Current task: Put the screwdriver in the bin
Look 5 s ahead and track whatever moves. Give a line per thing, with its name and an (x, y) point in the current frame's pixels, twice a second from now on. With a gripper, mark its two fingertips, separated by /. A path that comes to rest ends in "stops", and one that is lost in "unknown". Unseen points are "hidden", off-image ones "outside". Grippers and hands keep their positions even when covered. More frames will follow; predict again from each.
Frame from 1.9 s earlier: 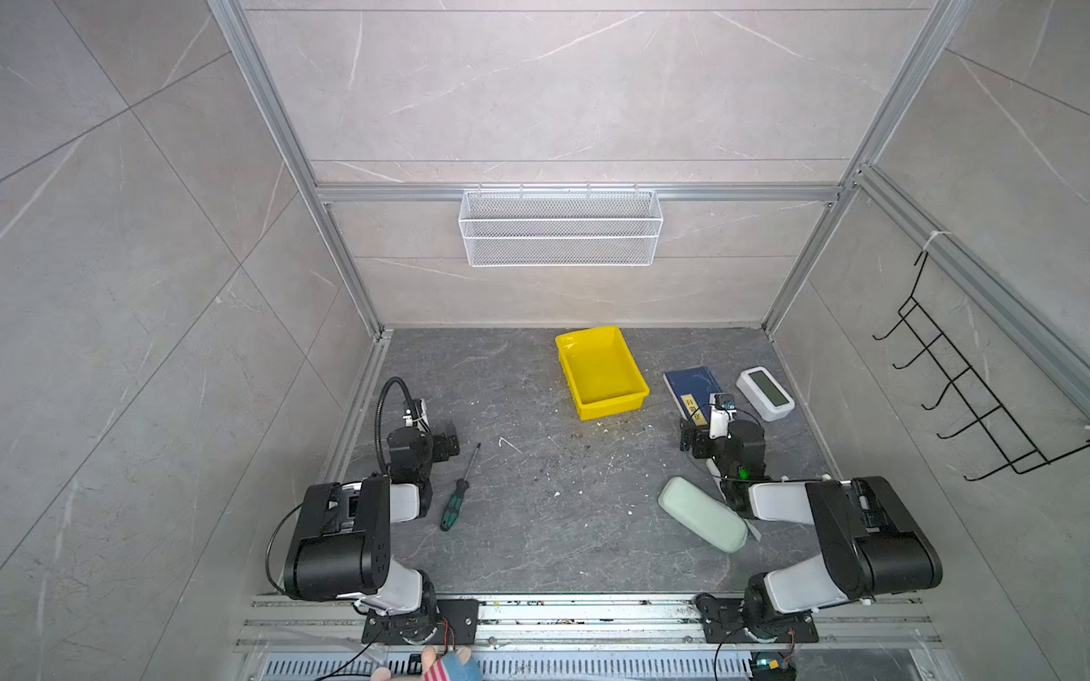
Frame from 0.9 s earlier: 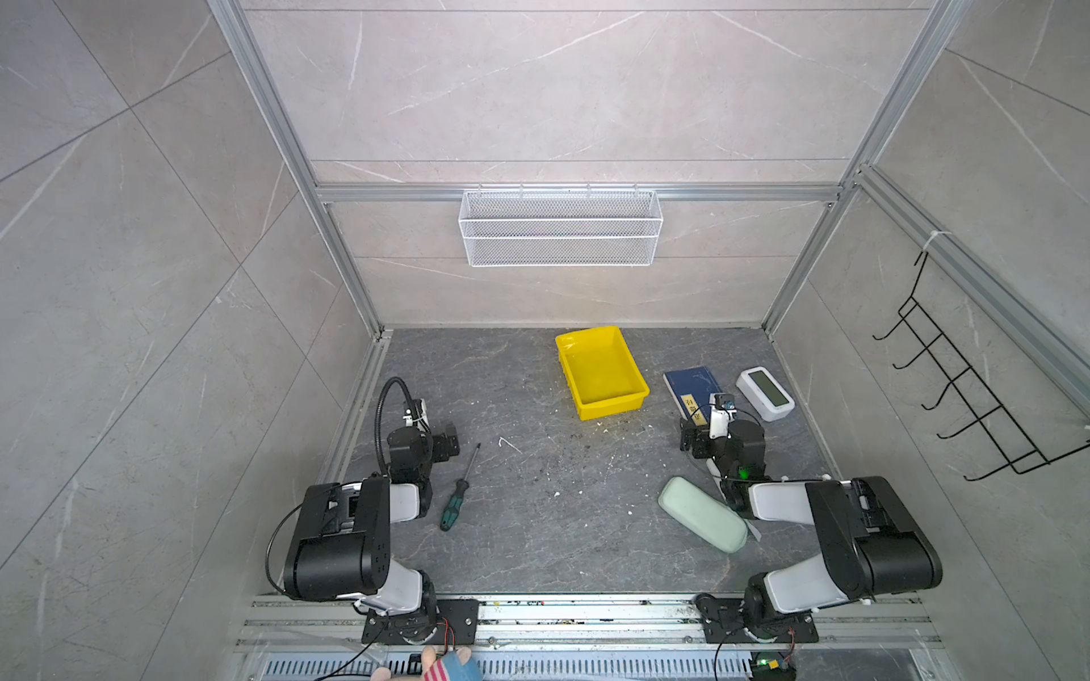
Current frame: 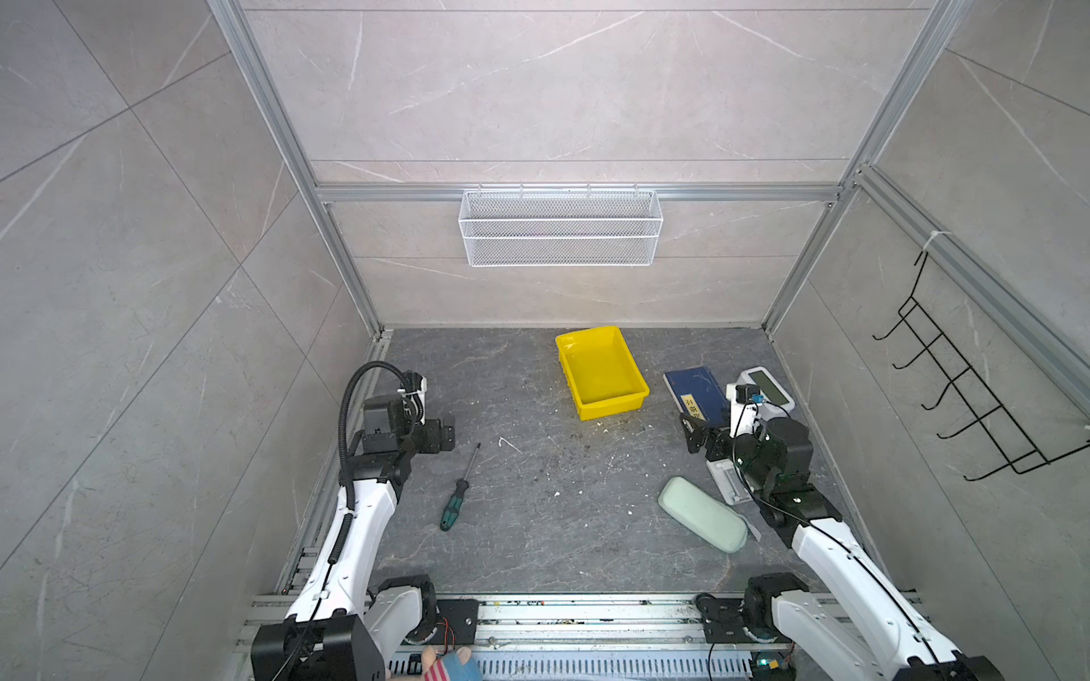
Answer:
green-handled screwdriver: (460, 489) (460, 489) (460, 489) (460, 489) (462, 487) (466, 468) (488, 446) (528, 419) (558, 407) stops
left gripper: (451, 444)/(450, 417) (479, 462)/(485, 435) (478, 465)/(485, 441) (475, 470)/(485, 445) (474, 467)/(480, 453) (475, 446)/(481, 436) (488, 423)/(494, 415) (523, 396)/(525, 389) (550, 385)/(549, 377) (550, 396)/(547, 379) (550, 400)/(544, 380)
right gripper: (690, 448)/(681, 415) (657, 477)/(627, 442) (603, 529)/(561, 502) (587, 540)/(545, 515) (583, 527)/(543, 498) (584, 518)/(547, 485) (587, 505)/(555, 467) (586, 483)/(565, 443) (578, 471)/(561, 435) (575, 461)/(559, 437) (572, 455)/(557, 438)

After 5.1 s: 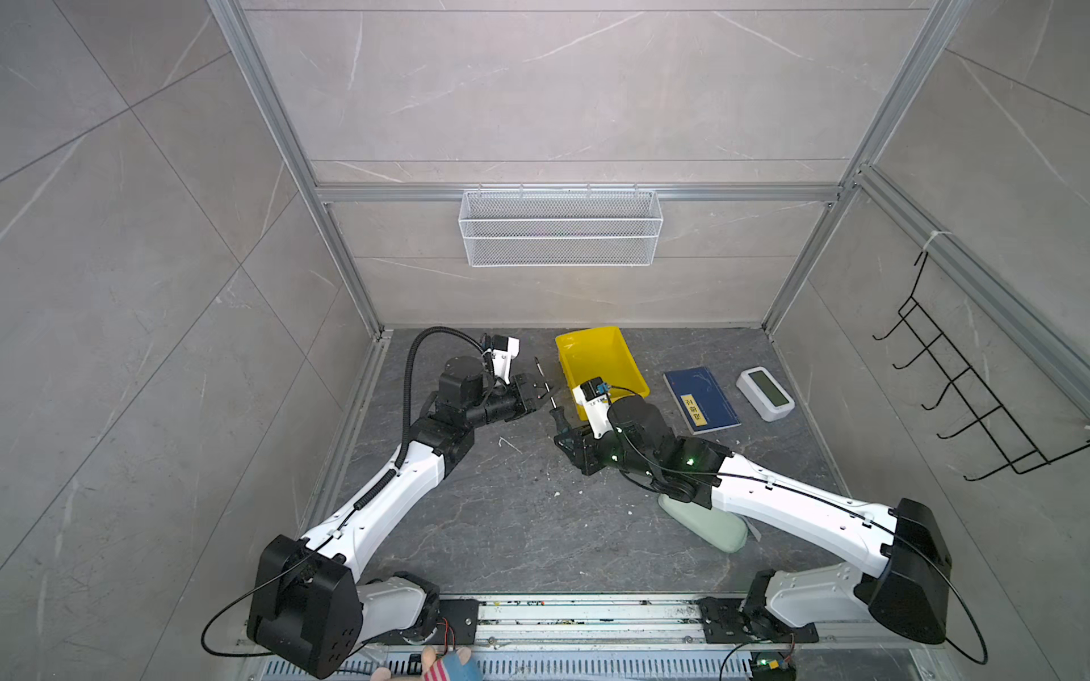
green-handled screwdriver: (557, 410) (560, 409) (581, 395) (594, 367) (595, 355) (593, 361) (592, 367) (587, 369) (584, 369) (592, 369) (602, 366)
left gripper: (550, 400)/(543, 380) (554, 390)/(547, 368) (547, 407)/(540, 383) (558, 427)/(530, 404) (563, 439)/(529, 415) (564, 441)/(530, 417) (563, 441)/(529, 417) (561, 440)/(527, 417) (556, 436)/(521, 417) (498, 458)/(497, 431) (467, 466)/(464, 439)
right gripper: (571, 455)/(555, 438) (569, 443)/(555, 431) (584, 424)/(572, 412) (597, 391)/(586, 382) (598, 378)/(588, 369) (596, 381)/(586, 373) (595, 388)/(587, 376) (593, 394)/(588, 367) (612, 397)/(607, 373) (667, 430)/(665, 403) (685, 450)/(685, 424)

